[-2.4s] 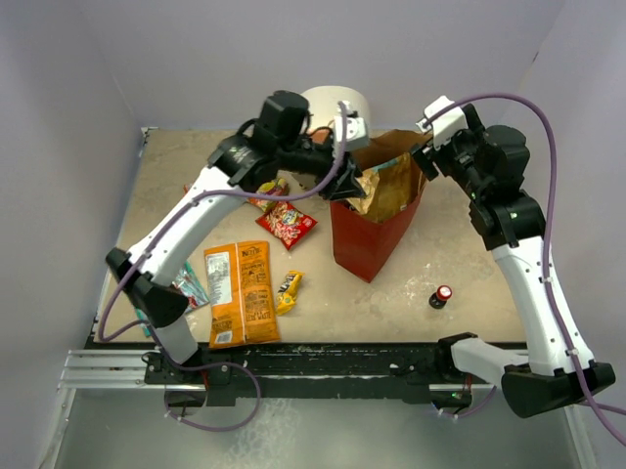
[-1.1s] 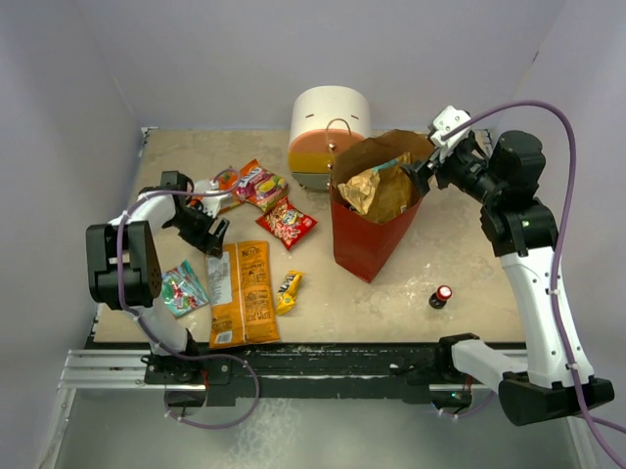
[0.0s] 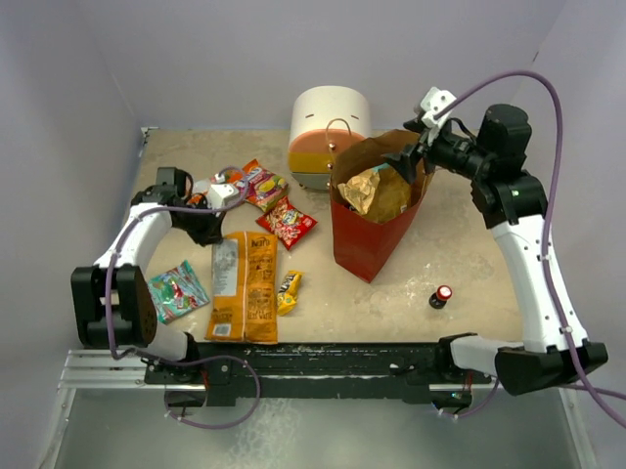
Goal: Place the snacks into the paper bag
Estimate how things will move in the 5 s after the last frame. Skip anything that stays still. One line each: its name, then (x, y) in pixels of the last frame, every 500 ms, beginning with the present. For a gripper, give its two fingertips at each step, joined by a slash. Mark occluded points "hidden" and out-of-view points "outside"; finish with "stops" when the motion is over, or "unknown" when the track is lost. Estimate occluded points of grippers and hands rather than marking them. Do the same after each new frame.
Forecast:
large orange chip bag: (244, 287) (247, 263) (250, 259) (251, 246) (262, 230) (278, 207) (290, 204) (292, 204) (295, 198) (298, 176) (327, 148)
robot's left gripper: (222, 241)/(222, 241) (225, 220)/(225, 220) (232, 221)/(232, 221) (231, 211)/(231, 211) (219, 192)/(234, 224) (225, 189)/(236, 221) (257, 184)/(259, 215) (278, 184)/(274, 216) (279, 207)/(278, 210) (277, 193)/(277, 193) (308, 148)/(308, 148)
robot's right gripper: (380, 156)/(400, 126) (301, 202)/(306, 170) (270, 235)/(271, 204) (266, 229)/(266, 227) (272, 219)/(272, 218) (280, 202)/(280, 202) (291, 195)/(291, 195) (294, 199)/(294, 199) (307, 192)/(307, 191) (341, 166)/(341, 164) (379, 131)/(381, 129)

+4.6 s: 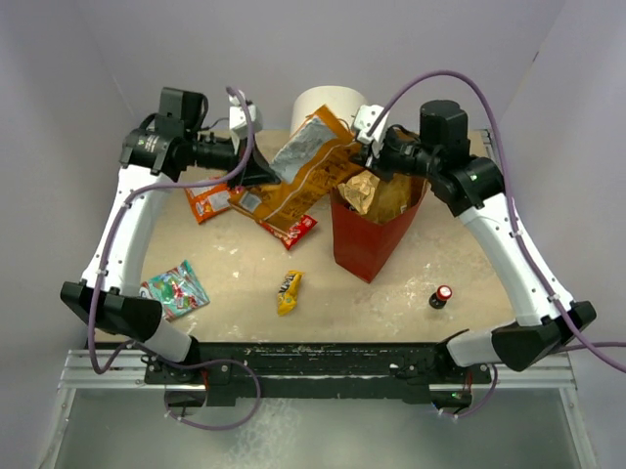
large orange chip bag: (298, 171) (337, 140) (373, 141) (376, 147) (376, 153) (378, 161) (385, 176) (401, 198) (409, 209) stops
robot's left gripper: (281, 179)/(281, 179) (324, 141)/(324, 141) (370, 137)/(370, 137) (366, 147)/(366, 147) (362, 156)/(362, 156) (367, 165)/(367, 165) (373, 182)/(373, 182) (381, 186)/(383, 189) (379, 184)/(384, 190) (340, 153)/(350, 184) (224, 169)/(247, 190)
robot's right gripper: (350, 158)/(350, 156) (393, 123)/(396, 119) (423, 113)/(428, 109) (419, 123)/(430, 115) (419, 131)/(440, 114) (424, 129)/(449, 111) (432, 127)/(458, 108) (439, 128)/(466, 110) (434, 131)/(463, 114) (411, 146)/(444, 124) (405, 152)/(440, 127)

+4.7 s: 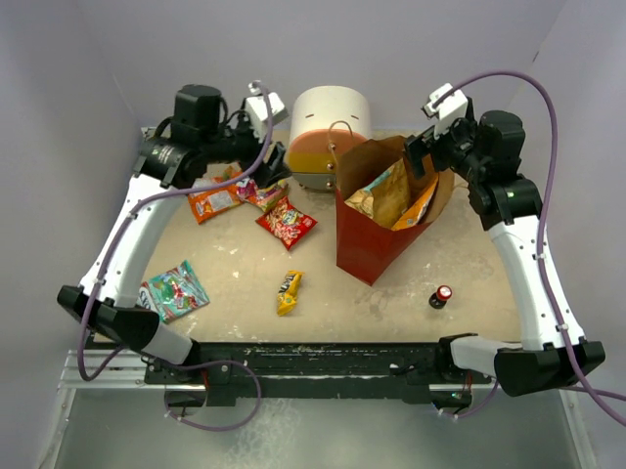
teal candy bag: (169, 297) (169, 297) (169, 297) (169, 297) (169, 297) (179, 296) (193, 276) (210, 258) (224, 260) (231, 269) (231, 268)
robot's left gripper: (276, 144)/(294, 173) (181, 199)/(208, 212) (121, 258)/(151, 263) (123, 277)/(147, 284) (139, 279)/(154, 285) (155, 286)/(157, 288) (180, 262)/(180, 262) (205, 239)/(205, 239) (214, 247)/(216, 251) (208, 247)/(216, 260) (205, 262)/(214, 275)
robot's right gripper: (405, 150)/(440, 125) (405, 155)/(440, 129) (402, 160)/(435, 133) (395, 167)/(425, 140) (395, 168)/(424, 141) (395, 168)/(424, 142) (390, 171)/(416, 144) (340, 172)/(353, 139) (304, 200)/(311, 170) (308, 202)/(316, 171) (310, 205)/(318, 174)

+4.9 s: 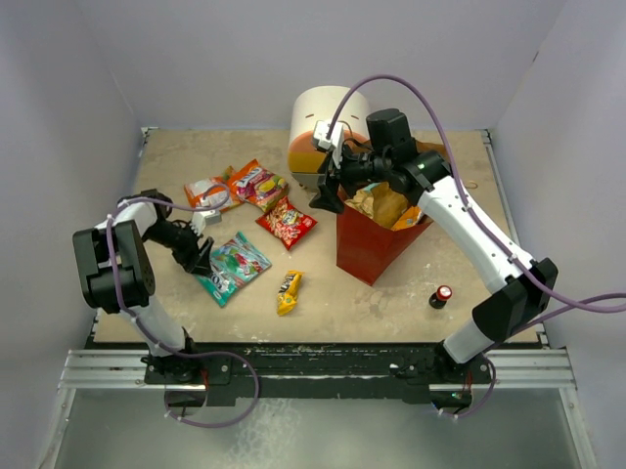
teal candy bag: (231, 269) (230, 261) (226, 241) (240, 204) (267, 186) (285, 174) (291, 178) (295, 177) (326, 151) (384, 162) (392, 176)
robot's left gripper: (203, 261)/(213, 275) (211, 267)/(215, 271) (210, 249)/(210, 249) (227, 214)/(227, 214) (263, 185)/(263, 185) (276, 165)/(276, 165) (286, 168)/(286, 168) (287, 172)/(288, 172) (258, 147)/(270, 153) (233, 132)/(253, 150) (231, 136)/(253, 155)
robot's right gripper: (310, 204)/(317, 173) (310, 205)/(318, 174) (307, 208)/(314, 177) (295, 205)/(301, 174) (293, 207)/(300, 174) (308, 188)/(320, 149) (305, 193)/(314, 160) (306, 187)/(307, 185) (324, 179)/(324, 176) (418, 164)/(420, 161) (416, 199)/(418, 196)

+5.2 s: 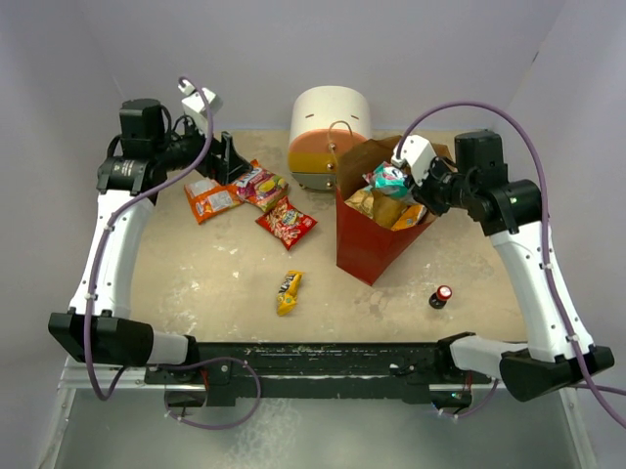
teal candy bag: (390, 183) (389, 191) (388, 199) (392, 200) (402, 195) (414, 190) (406, 198) (411, 201) (416, 201) stops
robot's left gripper: (229, 148)/(252, 166) (226, 163)/(250, 180) (227, 179)/(250, 194) (227, 182)/(251, 198) (225, 178)/(249, 194) (227, 177)/(251, 191) (227, 178)/(251, 191) (226, 177)/(251, 190) (224, 176)/(249, 190) (199, 179)/(227, 186) (180, 184)/(206, 186)
robot's right gripper: (416, 196)/(420, 190) (412, 193)/(421, 182) (396, 197)/(413, 175) (387, 192)/(387, 192) (414, 162)/(414, 162) (422, 169)/(423, 169) (407, 177)/(410, 179) (415, 175)/(422, 178) (417, 169)/(434, 175) (416, 149)/(444, 148) (394, 163)/(418, 149)

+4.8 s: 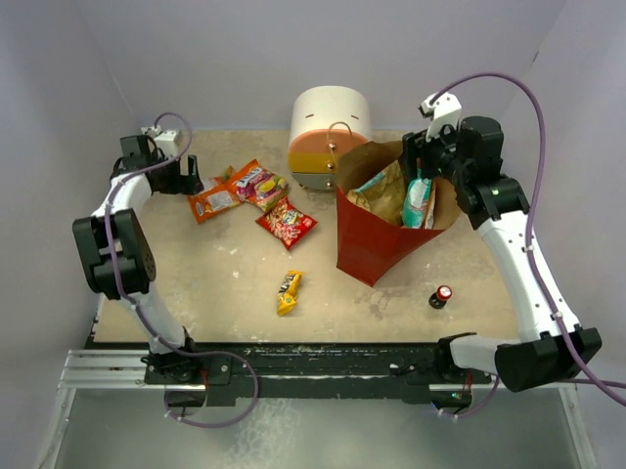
small orange snack bag: (213, 195) (213, 196) (214, 199) (217, 207) (217, 211) (215, 196) (257, 171) (279, 163) (290, 170) (311, 166) (373, 143)
robot's left gripper: (176, 185)/(203, 188) (184, 170)/(208, 172) (197, 187)/(216, 188) (205, 207)/(216, 208) (208, 210)/(210, 211) (202, 192)/(202, 192) (243, 169)/(243, 169) (260, 165)/(260, 165) (272, 171)/(272, 171) (263, 156)/(273, 183) (252, 155)/(268, 182)
robot's right gripper: (400, 157)/(426, 145) (392, 168)/(416, 151) (389, 174)/(414, 156) (387, 177)/(411, 157) (383, 180)/(406, 159) (360, 172)/(376, 149) (311, 173)/(323, 151) (304, 172)/(314, 153) (302, 168)/(303, 164) (328, 166)/(328, 164) (403, 139)/(406, 136)

